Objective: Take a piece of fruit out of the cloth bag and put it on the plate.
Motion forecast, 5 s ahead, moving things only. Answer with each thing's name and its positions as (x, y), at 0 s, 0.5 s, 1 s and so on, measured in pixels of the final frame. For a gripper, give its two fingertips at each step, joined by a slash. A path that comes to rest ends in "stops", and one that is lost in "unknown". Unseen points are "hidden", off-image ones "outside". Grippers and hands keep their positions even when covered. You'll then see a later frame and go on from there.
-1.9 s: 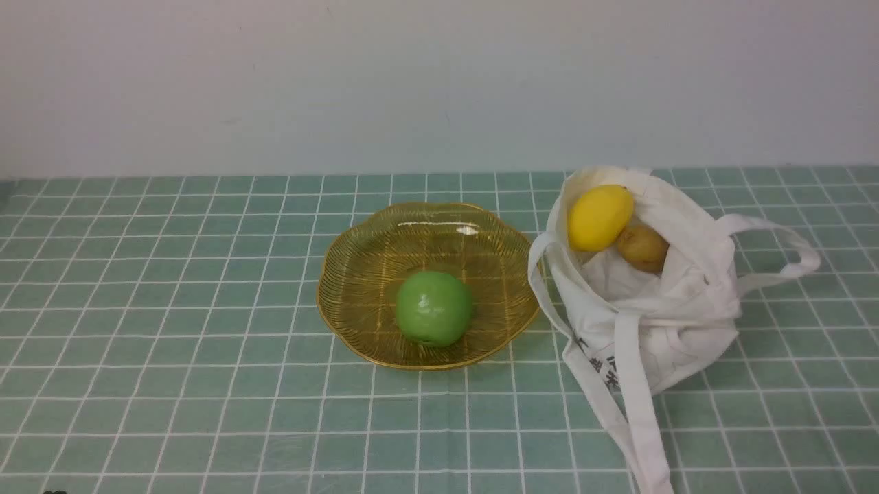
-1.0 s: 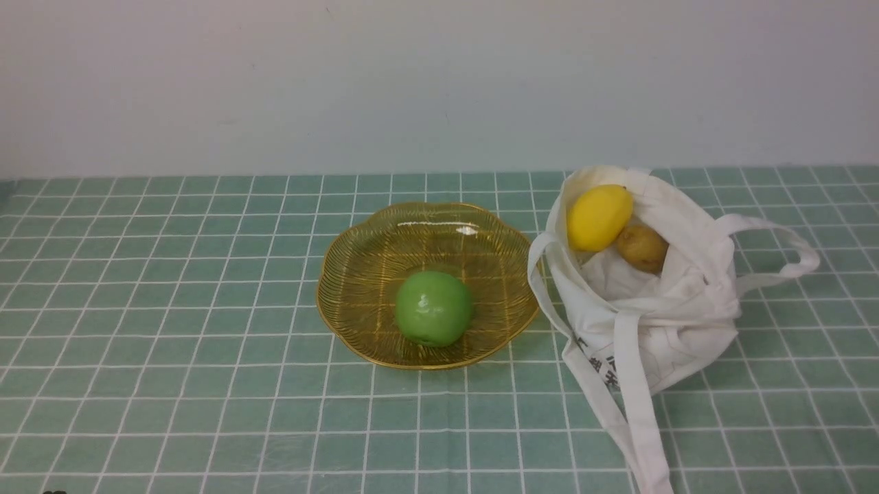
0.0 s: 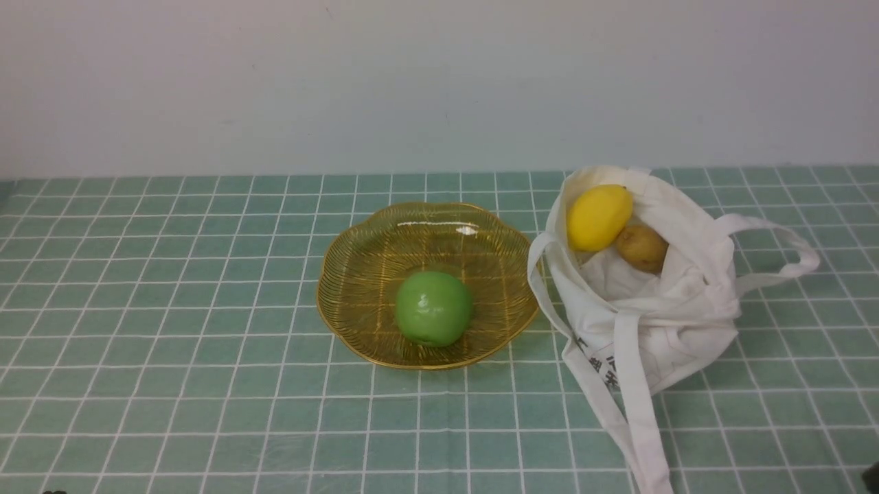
yellow lemon: (600, 218) (600, 218) (600, 218) (600, 218) (600, 218) (599, 219) (603, 229) (640, 140) (471, 266) (455, 286) (463, 260)
green apple: (434, 309) (434, 309) (434, 309) (434, 309) (434, 309) (434, 309) (434, 309) (434, 309) (415, 310) (374, 271) (385, 251)
brown kiwi: (641, 247) (641, 247) (641, 247) (641, 247) (641, 247) (641, 250) (641, 259) (632, 269) stops
robot's right gripper: outside outside (864, 319)/(865, 319) (650, 206)/(693, 215) (590, 189)/(645, 197) (589, 205)/(638, 217) (595, 216)/(634, 225) (632, 129)/(676, 137) (463, 258)/(503, 251) (435, 266)/(490, 252) (466, 138)/(497, 133)

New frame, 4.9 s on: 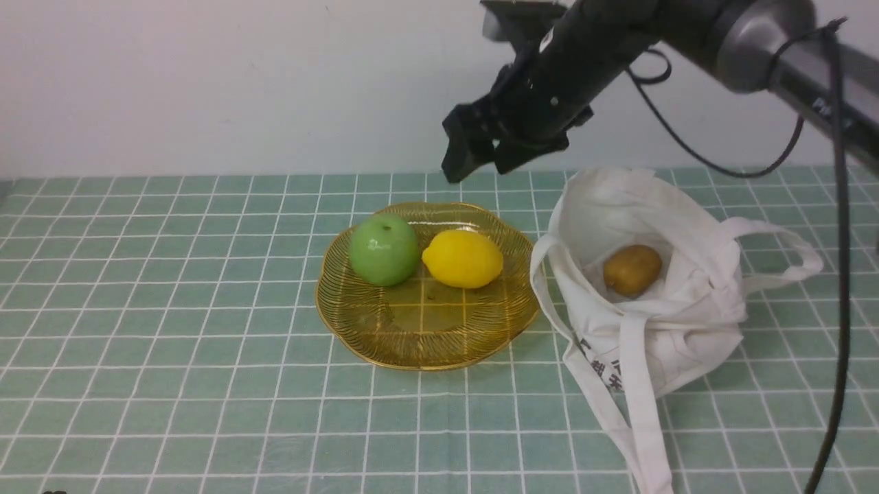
robot's right gripper: (450, 172)/(493, 164) (633, 65)/(634, 65) outside outside outside outside outside outside stops

